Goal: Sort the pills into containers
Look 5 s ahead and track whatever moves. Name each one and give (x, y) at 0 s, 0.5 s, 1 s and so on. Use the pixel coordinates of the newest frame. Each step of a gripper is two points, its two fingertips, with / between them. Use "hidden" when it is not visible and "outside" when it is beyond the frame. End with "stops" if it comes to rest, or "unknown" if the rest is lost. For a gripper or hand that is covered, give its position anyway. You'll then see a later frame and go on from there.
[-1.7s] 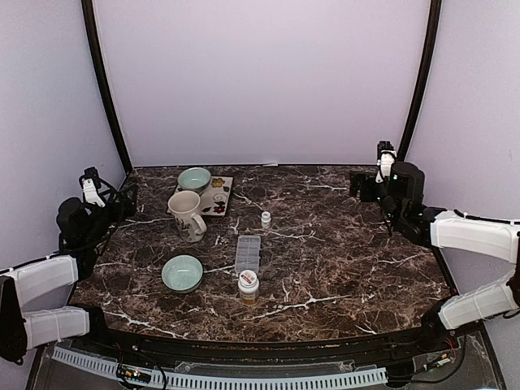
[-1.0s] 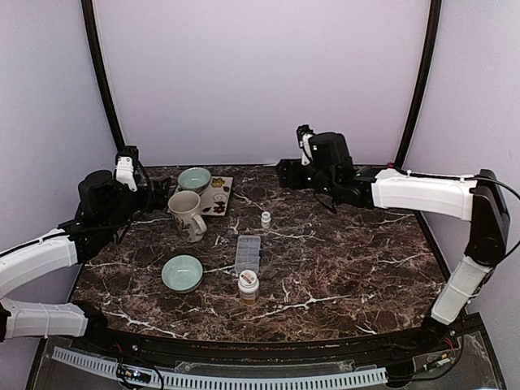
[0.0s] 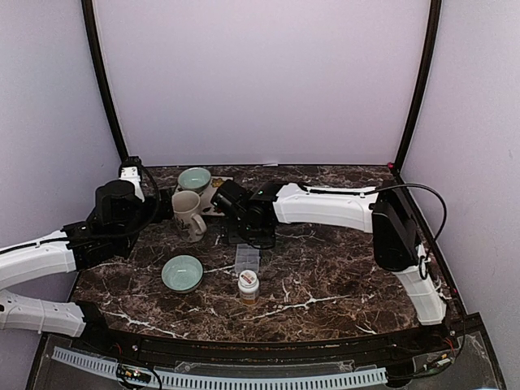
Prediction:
clear plastic pill organizer: (248, 254) (248, 254) (251, 254) (255, 253) (243, 223) (241, 216) (241, 216) (240, 214) (240, 213) (239, 211) (241, 194)
robot's left gripper: (137, 192)/(171, 189) (137, 196)/(171, 193) (139, 198)/(173, 195) (145, 201)/(179, 199) (169, 196)/(199, 203) (203, 201)/(228, 216) (224, 204)/(247, 218) (230, 206)/(250, 215) (233, 213)/(239, 214) (232, 213)/(236, 213) (231, 204)/(235, 203)
robot's right gripper: (229, 239)/(261, 238) (236, 245)/(268, 244) (240, 251)/(270, 250) (245, 250)/(267, 249) (228, 204)/(252, 207) (229, 199)/(252, 204) (228, 195)/(251, 201) (228, 193)/(251, 199) (228, 190)/(250, 197) (226, 189)/(251, 196) (251, 187)/(279, 192)

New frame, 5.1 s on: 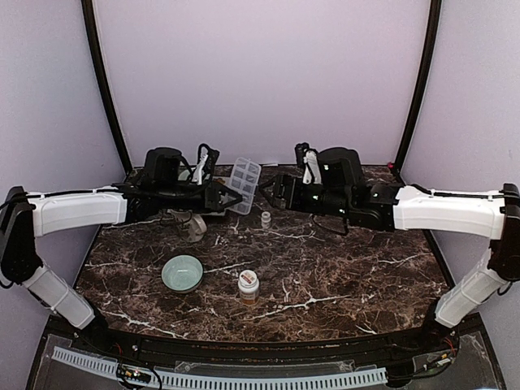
clear plastic pill organizer: (243, 186) (257, 185) (260, 188) (260, 186) (259, 185) (259, 183) (259, 186) (260, 186) (262, 187) (258, 187) (257, 187)
robot's left gripper: (236, 200)/(240, 199) (249, 199)/(251, 197) stops
robot's right gripper: (260, 188)/(286, 193) (269, 193)/(283, 199) (265, 190)/(272, 197) (266, 192)/(269, 197) (270, 193)/(274, 198) (266, 191)/(272, 199) (263, 189)/(268, 195) (265, 191)/(267, 194) (269, 193)/(271, 196) (272, 195)/(277, 199) (271, 194)/(279, 201)

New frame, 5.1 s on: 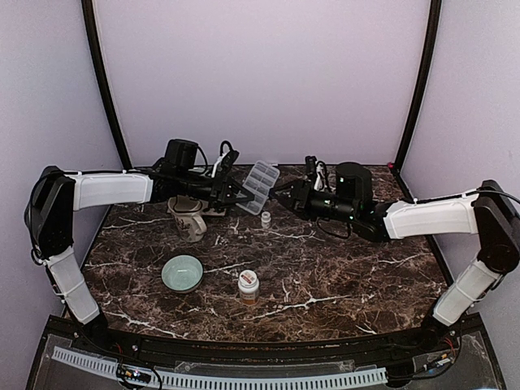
clear plastic pill organizer: (258, 188) (258, 188) (259, 190) (259, 191) (258, 192) (260, 195) (288, 206) (305, 229) (306, 236) (297, 236) (288, 238)
robot's left gripper: (250, 200)/(252, 198) (251, 201)/(252, 198) (251, 203)/(253, 201) (251, 204)/(253, 202) (251, 205)/(253, 203) (250, 206)/(253, 202) (245, 204)/(254, 197) (247, 202)/(258, 198) (258, 215)/(274, 224) (263, 219)/(279, 235) (267, 214)/(284, 232)
robot's right gripper: (271, 192)/(279, 200) (267, 196)/(275, 205) (265, 193)/(270, 199) (267, 196)/(271, 200) (270, 198)/(273, 201) (271, 200)/(272, 200) (289, 198)/(289, 198) (311, 212)/(311, 213) (310, 218)/(310, 219) (300, 218)/(301, 219) (288, 217)/(289, 218)

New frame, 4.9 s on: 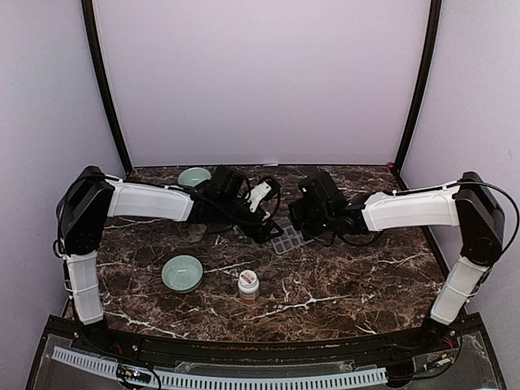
clear plastic pill organizer: (289, 236) (284, 243) (287, 245) (285, 249) (283, 253) (287, 254) (290, 252) (285, 251) (286, 249) (297, 245) (306, 233)
robot's left gripper: (265, 215)/(282, 233) (270, 219)/(281, 232) (277, 227)/(278, 229) (276, 230)/(277, 231) (275, 235)/(276, 236) (282, 233)/(283, 234) (284, 232)/(285, 233) (285, 230)/(286, 231) (284, 218)/(286, 227) (262, 202)/(271, 210) (245, 193)/(262, 201)
robot's right gripper: (291, 216)/(291, 217) (284, 221)/(284, 222) (282, 220)/(283, 221) (280, 216)/(284, 224) (294, 220)/(307, 234) (297, 227)/(317, 226) (301, 235)/(318, 230) (300, 236)/(305, 233) (301, 235)/(302, 235) (314, 234)/(315, 233) (321, 233)/(322, 232)

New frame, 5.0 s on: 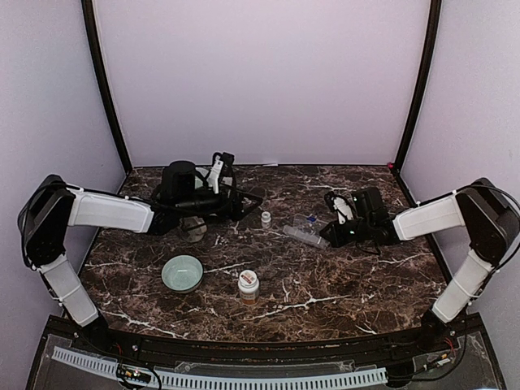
clear plastic pill organizer: (306, 232) (306, 240) (305, 241) (301, 238) (295, 236) (293, 240) stops
robot's left gripper: (243, 193)/(260, 200) (228, 180)/(231, 178) (210, 189)/(225, 197) (230, 209)/(253, 227) (275, 190)/(291, 210) (276, 207)/(286, 223) (277, 221)/(283, 233) (274, 232)/(280, 244) stops
robot's right gripper: (321, 232)/(322, 232) (321, 231)/(329, 229) (318, 221)/(330, 216) (317, 233)/(330, 228) (313, 234)/(327, 230) (314, 231)/(327, 227) (313, 227)/(327, 223) (312, 225)/(325, 222) (304, 223)/(318, 218) (298, 241)/(312, 238) (306, 232)/(320, 231)

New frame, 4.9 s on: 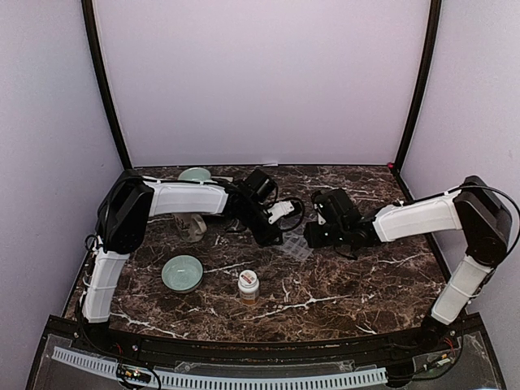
robot's left gripper: (275, 233)/(281, 243) (276, 234)/(281, 244) (277, 233)/(282, 243) (278, 232)/(283, 242) (277, 229)/(284, 243) (276, 213)/(288, 231) (233, 192)/(253, 209) (196, 216)/(218, 226) (189, 221)/(210, 230) stops
robot's right gripper: (305, 233)/(319, 231) (312, 232)/(325, 231) (312, 236)/(326, 236) (314, 234)/(328, 234) (315, 225)/(332, 224) (317, 217)/(336, 216) (288, 220)/(308, 213) (240, 259)/(259, 244) (235, 281)/(251, 263) (236, 288)/(251, 270) (237, 285)/(252, 267)

